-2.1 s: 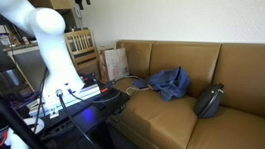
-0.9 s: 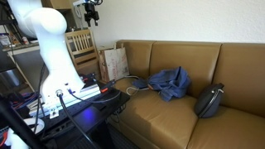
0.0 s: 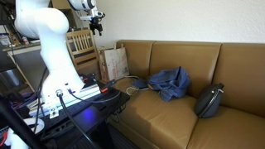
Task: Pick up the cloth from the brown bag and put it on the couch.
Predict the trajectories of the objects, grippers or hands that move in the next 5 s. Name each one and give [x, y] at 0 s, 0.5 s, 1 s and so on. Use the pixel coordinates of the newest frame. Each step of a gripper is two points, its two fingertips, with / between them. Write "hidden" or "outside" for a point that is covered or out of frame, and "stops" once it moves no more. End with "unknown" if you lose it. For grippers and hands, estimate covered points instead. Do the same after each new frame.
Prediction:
gripper: [101, 35]/[95, 34] [102, 37]/[96, 36] [105, 38]/[99, 37] [103, 35]/[98, 34] [107, 39]/[101, 39] [109, 42]/[104, 42] [111, 45]/[106, 45] [114, 52]/[109, 52] [112, 56]/[107, 55] [112, 54]/[107, 54] [112, 55]/[109, 54]

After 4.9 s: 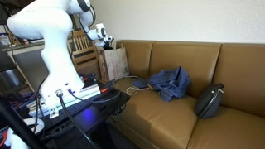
gripper: [112, 55]/[108, 54] [111, 54]/[111, 54] [112, 53]/[112, 53] [115, 45]/[115, 45] [110, 49]/[108, 48] [111, 54]/[107, 53] [112, 55]/[108, 54] [112, 53]/[108, 52] [113, 52]/[108, 51] [114, 53]/[110, 53] [117, 64]/[113, 63]

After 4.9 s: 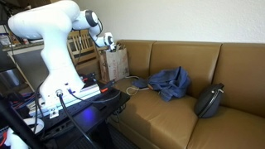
black cloth: hidden hidden hidden hidden [112, 56] [112, 48] [113, 41] [119, 32] [127, 20] [135, 17] [140, 30]
gripper: [117, 63]/[114, 63] [113, 65]/[109, 64] [112, 63]/[111, 63] [112, 61]/[112, 61] [112, 53]/[112, 53] [112, 42]/[112, 41] [112, 33]/[112, 33] [117, 26]/[117, 26] [125, 4]/[125, 4] [135, 5]/[135, 5] [141, 20]/[141, 20]

